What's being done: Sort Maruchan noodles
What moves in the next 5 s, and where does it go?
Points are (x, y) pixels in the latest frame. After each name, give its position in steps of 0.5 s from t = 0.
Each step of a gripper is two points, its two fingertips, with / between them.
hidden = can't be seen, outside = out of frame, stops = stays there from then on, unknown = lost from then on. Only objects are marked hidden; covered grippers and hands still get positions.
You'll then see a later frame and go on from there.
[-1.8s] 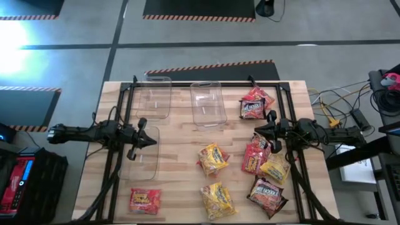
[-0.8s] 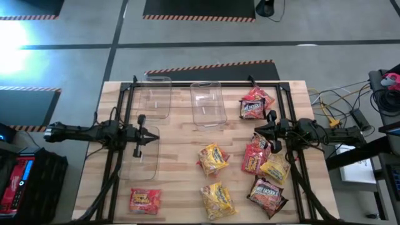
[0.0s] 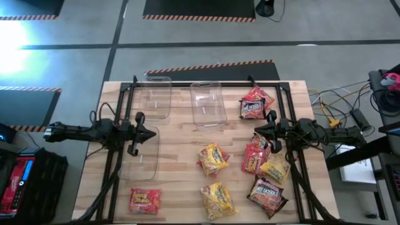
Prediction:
robot's left gripper: (156, 134)/(156, 134) (159, 130)/(159, 131) (162, 128)/(162, 131) (164, 127)/(164, 130) (172, 127)/(172, 131) (185, 131)/(186, 134) (193, 139)/(195, 144) (197, 146)/(199, 152) (201, 148)/(204, 154) (200, 145)/(203, 150) (203, 149)/(206, 154)

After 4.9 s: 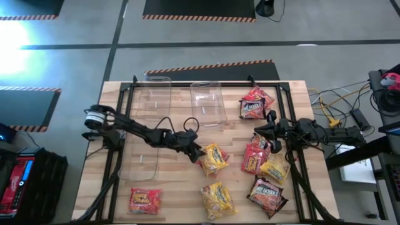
robot's left gripper: (202, 148)/(206, 153) (205, 151)/(208, 155) (206, 154)/(208, 157) (207, 155)/(207, 156) (208, 156)/(208, 156) stops
robot's right gripper: (253, 131)/(253, 131) (253, 131)/(253, 130) (253, 131)/(253, 130) (253, 131)/(253, 130) (253, 131)/(253, 130) (253, 131)/(253, 130) (253, 131)/(253, 130) (253, 131)/(253, 130) (254, 130)/(254, 130) (254, 125)/(254, 124) (246, 126)/(246, 126)

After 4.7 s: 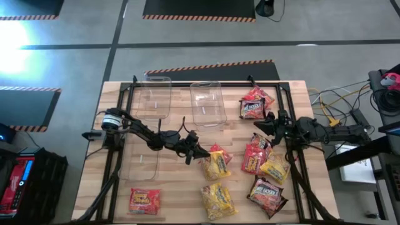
robot's right gripper: (252, 124)/(252, 124) (242, 130)/(242, 130) (235, 134)/(235, 134) (228, 155)/(229, 152) (222, 163)/(223, 160) (222, 166)/(223, 161) (221, 165)/(222, 161) (220, 167)/(221, 160) (216, 169)/(216, 162) (212, 175)/(211, 169) (214, 173)/(214, 169)

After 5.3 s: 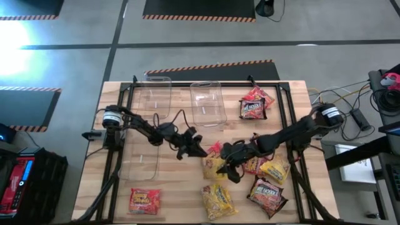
yellow Maruchan noodle packet: (214, 169) (224, 152) (225, 145) stops
robot's left gripper: (207, 156)/(207, 156) (203, 156)/(202, 156) (203, 165)/(202, 166) (191, 177)/(189, 177) (199, 159)/(199, 159) (211, 132)/(211, 132) (221, 107)/(221, 107) (219, 96)/(219, 96) (205, 111)/(205, 111) (194, 125)/(194, 125) (199, 130)/(199, 130)
robot's right gripper: (217, 171)/(216, 168) (224, 151)/(224, 147) (226, 148)/(227, 144) stops

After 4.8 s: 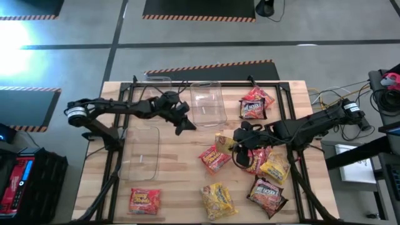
yellow Maruchan noodle packet: (226, 145) (226, 145) (226, 145) (226, 144) (225, 144) (224, 144) (223, 144) (222, 144) (220, 144) (218, 143) (215, 144)
robot's left gripper: (196, 129)/(196, 129) (199, 134)/(199, 134) (196, 137)/(196, 137) (198, 134)/(198, 134) (195, 144)/(195, 144) (203, 137)/(203, 137) (188, 131)/(188, 131) (194, 137)/(193, 141) (205, 141)/(204, 149) stops
robot's right gripper: (229, 148)/(230, 144) (229, 148)/(230, 144) (229, 148)/(229, 144) (228, 148)/(229, 144) (227, 148)/(228, 143) (227, 148)/(228, 143) (226, 148)/(227, 143) (224, 147)/(225, 143) (222, 147)/(222, 142) (220, 146)/(220, 141) (217, 146)/(217, 140)

